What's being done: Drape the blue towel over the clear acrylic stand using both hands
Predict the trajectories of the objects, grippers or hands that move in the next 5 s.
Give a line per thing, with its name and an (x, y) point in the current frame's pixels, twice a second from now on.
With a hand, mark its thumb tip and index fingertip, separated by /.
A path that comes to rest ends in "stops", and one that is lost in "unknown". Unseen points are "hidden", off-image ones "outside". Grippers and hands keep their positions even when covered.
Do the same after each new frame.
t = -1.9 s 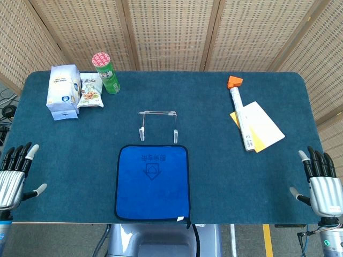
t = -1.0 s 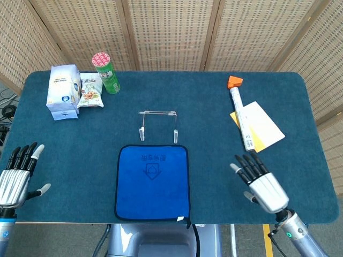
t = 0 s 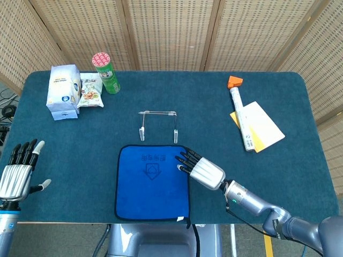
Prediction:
left robot hand: (50, 180)/(43, 142) (50, 180)/(43, 142) (50, 180)/(43, 141) (49, 179)/(42, 141) (49, 180)/(42, 141) (53, 179)/(50, 143) (65, 175)/(75, 151) (100, 174)/(112, 167) (118, 174)/(127, 170) (126, 175)/(134, 173) (130, 177)/(137, 175)
right robot hand: (188, 174)/(178, 167) (180, 175)/(171, 170) (176, 175)/(168, 170) (172, 173)/(165, 169) (168, 174)/(162, 171) (168, 175)/(164, 173) (169, 175)/(166, 174) (169, 174)/(166, 173) stops

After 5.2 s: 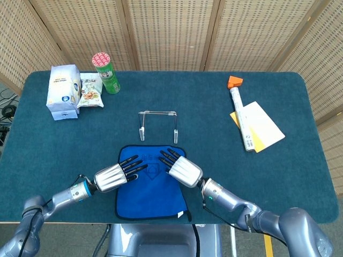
blue towel: (152, 183) (153, 182) (153, 182) (153, 178) (154, 170) (156, 159) (157, 150) (158, 140) (158, 129) (158, 118) (160, 112)
left robot hand: (131, 178)/(137, 176) (132, 178)/(138, 176) (132, 178)/(136, 176) (130, 173)/(135, 171) (130, 162)/(134, 160) (133, 152)/(137, 149) (137, 140)/(142, 137) (143, 126)/(147, 123) (148, 113)/(152, 109) (144, 104)/(148, 100) (140, 98)/(144, 95)
right robot hand: (171, 172)/(167, 171) (171, 172)/(167, 170) (172, 172)/(168, 170) (173, 169)/(169, 167) (174, 161)/(170, 158) (177, 150)/(173, 147) (178, 140)/(174, 136) (176, 126)/(171, 122) (174, 111)/(169, 107) (179, 99)/(175, 93) (185, 95)/(181, 90)

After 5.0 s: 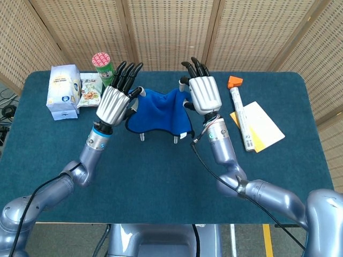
blue towel: (160, 112) (157, 114) (155, 118) (156, 121) stops
left robot hand: (139, 98)/(144, 94) (132, 101)/(136, 97) (125, 106)/(129, 101) (124, 110)/(129, 106) (126, 112)/(131, 108) (126, 115)/(131, 111) (125, 117)/(130, 96) (124, 120)/(126, 89) (117, 120)/(116, 87) (105, 122)/(101, 87) (85, 144)/(78, 106)
right robot hand: (185, 95)/(182, 89) (188, 101)/(185, 96) (189, 107)/(185, 102) (190, 111)/(187, 106) (193, 113)/(190, 107) (195, 114)/(193, 109) (194, 114)/(191, 96) (195, 119)/(193, 90) (201, 122)/(198, 90) (213, 128)/(210, 94) (240, 151)/(236, 117)

